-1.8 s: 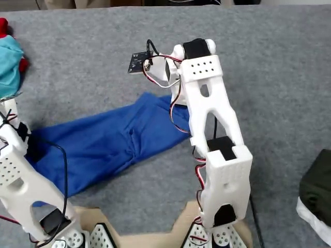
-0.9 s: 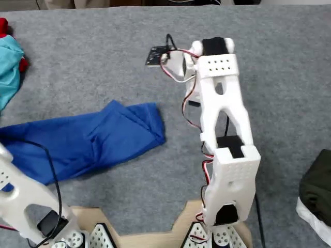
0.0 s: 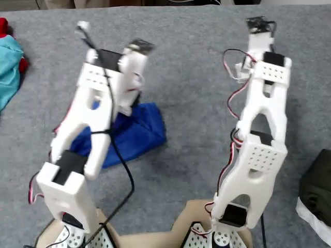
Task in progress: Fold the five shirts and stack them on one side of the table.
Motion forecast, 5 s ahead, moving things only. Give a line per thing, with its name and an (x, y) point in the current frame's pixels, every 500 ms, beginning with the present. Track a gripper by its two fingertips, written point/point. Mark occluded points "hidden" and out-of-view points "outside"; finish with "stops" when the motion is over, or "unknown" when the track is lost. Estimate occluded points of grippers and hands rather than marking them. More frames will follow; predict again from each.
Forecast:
blue shirt: (118, 133) (122, 133) (122, 133) (122, 133) (122, 133) (122, 133) (122, 133) (122, 133) (122, 134) (123, 137) (126, 144)
left gripper: (122, 114)/(127, 115) (152, 112)/(157, 113) (133, 101)/(144, 102) (80, 100)/(93, 98) (30, 127)/(41, 122) (15, 156)/(25, 150) (14, 163)/(24, 157) stops
right gripper: (251, 78)/(242, 79) (254, 79)/(245, 80) (245, 81)/(235, 83) (201, 78)/(194, 84) (143, 91)/(144, 100) (124, 105)/(127, 115) (124, 109)/(128, 118) (126, 112)/(128, 118) (134, 125)/(136, 130) (148, 145)/(150, 151) (167, 147)/(168, 155)

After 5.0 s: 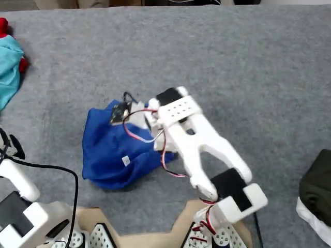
blue shirt: (126, 144) (127, 145) (128, 146) (129, 144) (129, 141) (129, 139) (130, 139) stops
left gripper: (14, 163)/(24, 157) (19, 162)/(28, 156) (22, 160)/(32, 154) stops
right gripper: (167, 147)/(168, 155) (159, 128)/(161, 136) (154, 112)/(155, 120) (153, 108)/(153, 113) (151, 101)/(151, 106) (150, 99)/(151, 104) (151, 96)/(152, 103) (153, 93)/(153, 101) (153, 97)/(153, 105) (153, 99)/(153, 106) (151, 96)/(151, 101)

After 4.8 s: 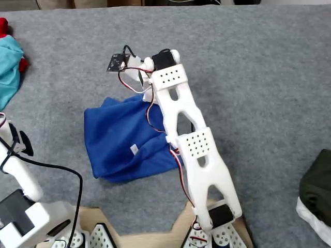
blue shirt: (130, 138) (129, 134) (128, 129) (128, 128) (128, 128) (128, 128) (127, 126) (121, 122) (124, 124) (127, 125) (129, 124)
left gripper: (22, 160)/(32, 154) (22, 160)/(32, 154) (22, 160)/(32, 154) (28, 157)/(39, 151) (38, 151)/(50, 146) (82, 121)/(95, 122) (89, 116)/(95, 117) (70, 106)/(76, 105) (72, 115)/(78, 115) (73, 124)/(80, 124) (72, 126)/(80, 126)
right gripper: (153, 99)/(154, 103) (148, 93)/(148, 98) (143, 87)/(142, 92) (143, 83)/(141, 90) (146, 82)/(143, 90) (202, 101)/(197, 109) (201, 109)/(195, 117) (201, 109)/(195, 117) (182, 112)/(176, 120) (163, 116)/(157, 124) (173, 100)/(168, 107)

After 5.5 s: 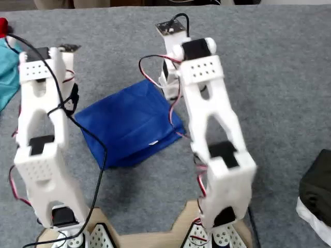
blue shirt: (129, 124) (129, 124) (129, 124) (129, 124) (129, 124) (127, 123) (129, 120) (172, 119) (239, 122) (298, 130) (320, 157)
left gripper: (64, 115)/(72, 114) (58, 133)/(68, 134) (52, 142)/(62, 142) (44, 146)/(54, 145) (44, 146)/(54, 145) (44, 146)/(54, 145) (44, 146)/(54, 145) (42, 146)/(51, 145) (37, 147)/(46, 146) (35, 147)/(44, 146) (44, 140)/(53, 140)
right gripper: (180, 95)/(172, 100) (188, 129)/(177, 132) (171, 127)/(157, 118) (172, 126)/(156, 114) (169, 125)/(156, 115) (165, 122)/(157, 116) (167, 112)/(161, 109) (208, 110)/(203, 107) (275, 115)/(270, 112) (328, 119)/(323, 116) outside

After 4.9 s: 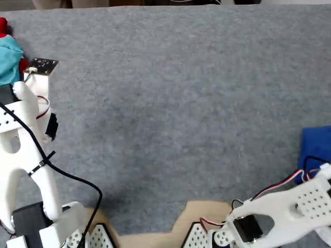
blue shirt: (320, 154) (320, 168) (319, 170) (319, 173) stops
right gripper: outside outside outside outside outside (245, 153)/(233, 149) (242, 155)/(230, 152) (240, 156)/(228, 153) (230, 154)/(219, 153) (223, 151)/(212, 151) (222, 141)/(210, 142)

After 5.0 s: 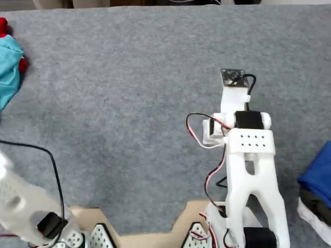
turquoise shirt: (8, 70) (8, 70) (11, 72) (33, 83) (86, 112) (117, 143) (116, 145) (116, 145) (116, 145) (118, 141) (120, 138)
red shirt: (9, 48) (9, 48) (9, 48) hidden (18, 57) stops
left gripper: outside (0, 104)/(3, 97) (7, 91)/(10, 88) (50, 74)/(56, 72) (117, 115)/(125, 113) (126, 159)/(143, 149) (43, 134)/(62, 117) (3, 157)/(16, 147) stops
right gripper: (222, 141)/(210, 142) (202, 143)/(191, 146) (204, 139)/(193, 141) (222, 136)/(210, 138) (254, 137)/(242, 139) (260, 141)/(249, 142) (208, 127)/(198, 132) (146, 99)/(137, 105) (124, 109)/(115, 115) (140, 90)/(133, 94) (153, 75)/(148, 78)

